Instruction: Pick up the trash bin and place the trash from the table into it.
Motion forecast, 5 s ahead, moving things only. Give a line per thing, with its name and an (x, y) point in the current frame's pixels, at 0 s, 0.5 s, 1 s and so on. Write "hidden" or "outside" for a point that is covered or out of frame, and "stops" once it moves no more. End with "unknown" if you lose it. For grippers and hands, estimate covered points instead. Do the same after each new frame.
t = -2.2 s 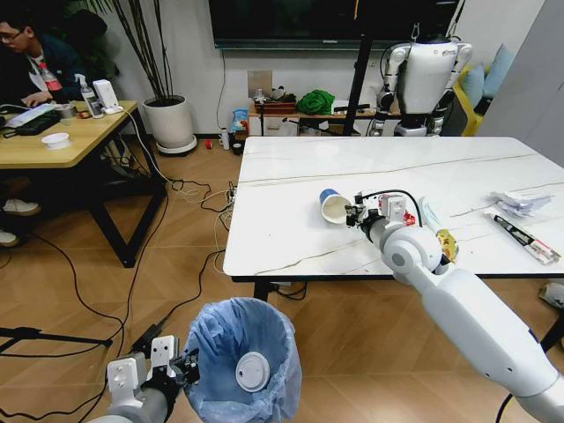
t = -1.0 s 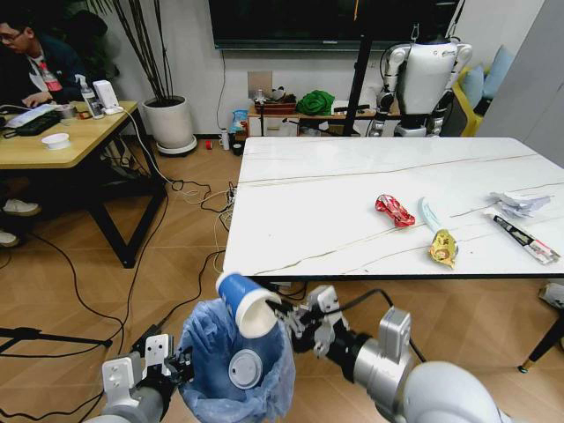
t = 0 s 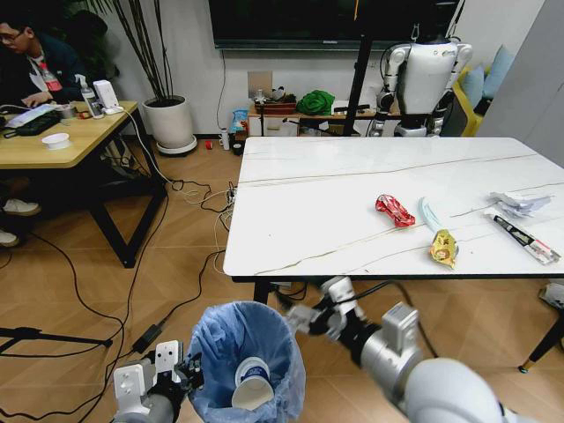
trash bin with blue liner: (247, 367) (242, 367) (239, 368) (237, 369) (236, 372) (238, 375) (239, 376) (238, 372) (236, 368) (237, 363) (242, 362)
blue and white paper cup: (253, 389) (248, 390) (245, 391) (243, 393) (248, 393) (254, 393) (256, 392) (255, 388) (254, 383) (255, 378) (260, 376)
yellow snack wrapper: (443, 249) (443, 249) (430, 249) (376, 250) (339, 251) (332, 251) (332, 251) (331, 251) (328, 250) (292, 285) (260, 329)
crushed red can: (395, 211) (395, 211) (383, 211) (336, 212) (305, 212) (300, 212) stops
light blue face mask: (434, 216) (434, 216) (423, 216) (379, 217) (351, 217) stops
long black and white wrapper: (522, 236) (522, 236) (508, 237) (459, 238) (428, 239) (424, 239) stops
crumpled white paper: (520, 204) (520, 204) (508, 204) (463, 206) (435, 206) (430, 206) stops
white plastic cup lid: (252, 375) (248, 376) (245, 377) (244, 379) (243, 383) (244, 387) (244, 387) (244, 382) (243, 378) (244, 373) (249, 371)
robot's left gripper: (196, 358) (191, 360) (188, 359) (187, 362) (186, 365) (187, 370) (188, 371) (186, 366) (186, 361) (188, 357) (190, 355)
robot's right gripper: (297, 293) (373, 242) (397, 232) (412, 229) (386, 242) (365, 251) (346, 249) (343, 249) (339, 246) (307, 269) (275, 312)

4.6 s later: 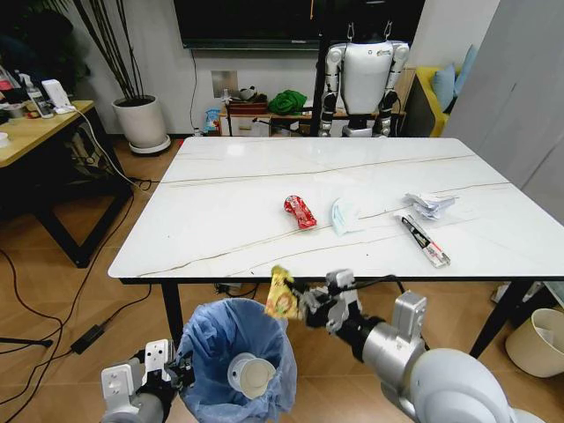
trash bin with blue liner: (237, 362) (243, 362) (250, 366) (252, 367) (251, 366) (250, 365) (250, 364) (249, 362) (247, 360) (243, 357) (240, 355)
blue and white paper cup: (256, 377) (261, 375) (268, 380) (270, 382) (270, 381) (269, 380) (268, 378) (267, 377) (265, 374) (261, 371) (259, 368)
yellow snack wrapper: (283, 293) (255, 338) (263, 349) (266, 354) (266, 354) (265, 354) (264, 353) (263, 352) (261, 350) (258, 346) (255, 343)
crushed red can: (300, 212) (300, 212) (300, 212) (300, 212) (300, 212) (300, 212) (300, 212) (299, 212) (297, 205) (281, 211) (249, 266)
white plastic cup lid: (244, 372) (250, 371) (255, 375) (257, 376) (257, 375) (257, 374) (256, 373) (255, 371) (253, 369) (250, 366) (248, 363)
robot's left gripper: (188, 357) (192, 353) (203, 358) (205, 364) (204, 364) (201, 361) (200, 358) (199, 357) (197, 354) (193, 351) (190, 346)
robot's right gripper: (300, 276) (268, 320) (266, 330) (294, 258) (317, 208) (311, 215) (308, 220) (306, 223) (304, 222) (291, 222) (266, 283)

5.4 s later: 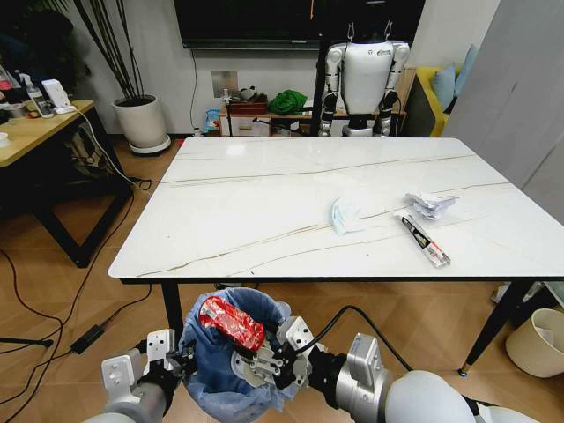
trash bin with blue liner: (239, 354) (238, 355) (237, 358) (234, 360) stops
blue and white paper cup: (258, 367) (257, 366) (256, 371) (254, 374) stops
yellow snack wrapper: (255, 342) (254, 345) (249, 349) (247, 352) (246, 354) stops
crushed red can: (232, 323) (232, 379) (234, 385) (231, 389) stops
light blue face mask: (346, 217) (346, 217) (346, 217) (346, 217) (347, 217) (347, 217) (347, 217) (347, 210) (305, 211) (266, 276) (245, 333)
white plastic cup lid: (248, 361) (245, 360) (241, 364) (239, 368) (238, 369) (238, 370) (238, 371) (237, 373) (232, 369) (233, 369) (237, 370)
robot's left gripper: (191, 346) (191, 346) (188, 350) (185, 354) (184, 358) (184, 356) (184, 357) (184, 358) (178, 356) (178, 354) (186, 357)
robot's right gripper: (253, 335) (258, 334) (314, 237) (353, 207) (347, 211) (346, 221) (347, 224) (348, 219) (315, 224) (277, 312) (263, 344)

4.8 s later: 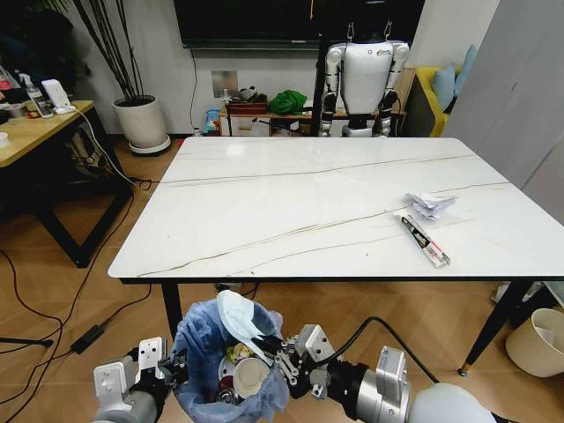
trash bin with blue liner: (231, 362) (234, 362) (238, 362) (237, 366) (234, 370) (231, 372) (230, 373) (228, 373) (227, 373) (227, 375) (227, 377)
blue and white paper cup: (250, 376) (252, 377) (255, 377) (256, 381) (253, 386) (250, 388) (249, 389) (248, 389) (247, 389) (247, 390) (248, 393)
yellow snack wrapper: (241, 355) (245, 355) (248, 355) (248, 360) (245, 364) (241, 367) (240, 369) (238, 369) (238, 368) (238, 370) (238, 373)
crushed red can: (227, 391) (231, 392) (235, 392) (234, 397) (231, 402) (227, 405) (226, 406) (224, 406) (224, 405) (224, 407) (225, 410)
light blue face mask: (243, 324) (248, 346) (253, 368) (248, 377) (245, 382) (242, 385) (241, 386) (239, 386) (239, 386) (239, 388) (240, 391)
long black and white wrapper: (424, 239) (424, 239) (424, 239) (424, 239) (424, 239) (413, 239) (384, 240) (353, 242) (322, 243) (310, 243) (312, 242)
crumpled white paper: (430, 206) (430, 206) (430, 206) (430, 206) (430, 206) (421, 207) (395, 207) (368, 208) (340, 209) (329, 209) (332, 209)
white plastic cup lid: (235, 370) (239, 370) (242, 370) (240, 375) (237, 380) (234, 382) hidden hidden hidden hidden hidden
robot's left gripper: (182, 355) (187, 356) (189, 355) (186, 360) (186, 364) (179, 367) (179, 369) (178, 369) (177, 369) (178, 369) (178, 373)
robot's right gripper: (264, 343) (268, 337) (272, 348) (324, 246) (397, 215) (408, 215) (407, 218) (403, 222) (401, 223) (363, 251) (338, 252)

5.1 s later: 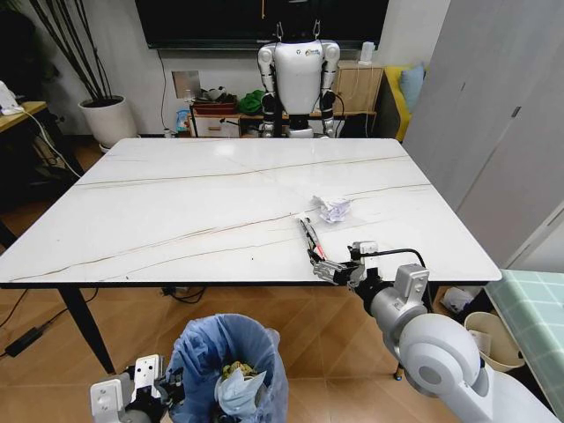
trash bin with blue liner: (227, 378) (228, 378) (229, 375) (228, 373) (227, 371) (225, 370) (224, 367) (225, 366) (227, 363) (229, 359) (231, 359)
blue and white paper cup: (248, 394) (248, 393) (248, 391) (248, 389) (247, 387) (245, 385) (244, 383) (245, 382) (247, 377) (249, 372) hidden
yellow snack wrapper: (238, 374) (238, 373) (239, 370) (239, 367) (238, 366) (237, 364) (235, 362) (237, 360) (239, 355) (241, 350) (243, 349)
crushed red can: (225, 411) (225, 410) (226, 408) (226, 405) (225, 404) (223, 402) (222, 399) (223, 397) (226, 393) (229, 389) (231, 390)
light blue face mask: (240, 392) (240, 392) (240, 389) (240, 386) (239, 385) (238, 383) (236, 381) (237, 379) (239, 375) stops
long black and white wrapper: (313, 242) (313, 242) (313, 242) (308, 240) (301, 235) (285, 244) (247, 301) (240, 327) (244, 332) (248, 337) (249, 351)
robot's left gripper: (178, 374) (178, 374) (178, 371) (178, 366) (178, 367) (175, 363) (174, 361) (176, 359) (176, 356) (180, 350) (182, 349)
robot's right gripper: (334, 253) (326, 250) (322, 257) (323, 256) (326, 254) (305, 249) (277, 301) (274, 335) (280, 343) (277, 347) (280, 313)

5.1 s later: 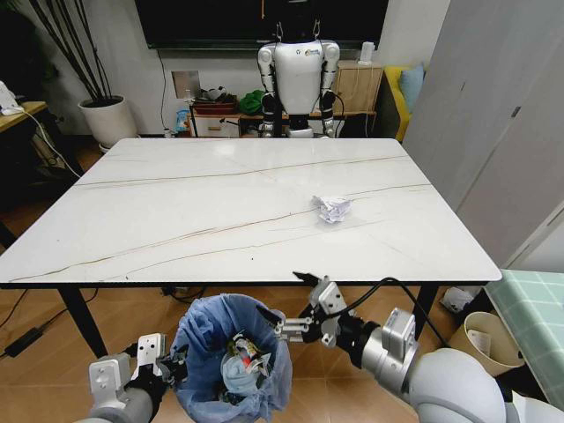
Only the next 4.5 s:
crushed red can: (231, 390) (234, 399) (233, 397) (232, 395) (232, 392) (234, 389) (234, 386) (231, 383) (233, 382) (239, 380)
light blue face mask: (242, 373) (246, 382) (245, 380) (245, 377) (246, 374) (247, 371) (248, 368) (245, 365) (245, 364) (252, 362)
crumpled white paper: (332, 209) (332, 209) (332, 209) (332, 208) (335, 203) (332, 200) (317, 191) (263, 237) (227, 284) (223, 311)
robot's left gripper: (183, 350) (186, 358) (185, 355) (186, 353) (186, 350) (187, 346) (188, 343) (185, 341) (184, 341) (192, 340)
robot's right gripper: (284, 297) (333, 219) (349, 208) (357, 207) (357, 211) (352, 203) (338, 191) (291, 234) (257, 287) (250, 304)

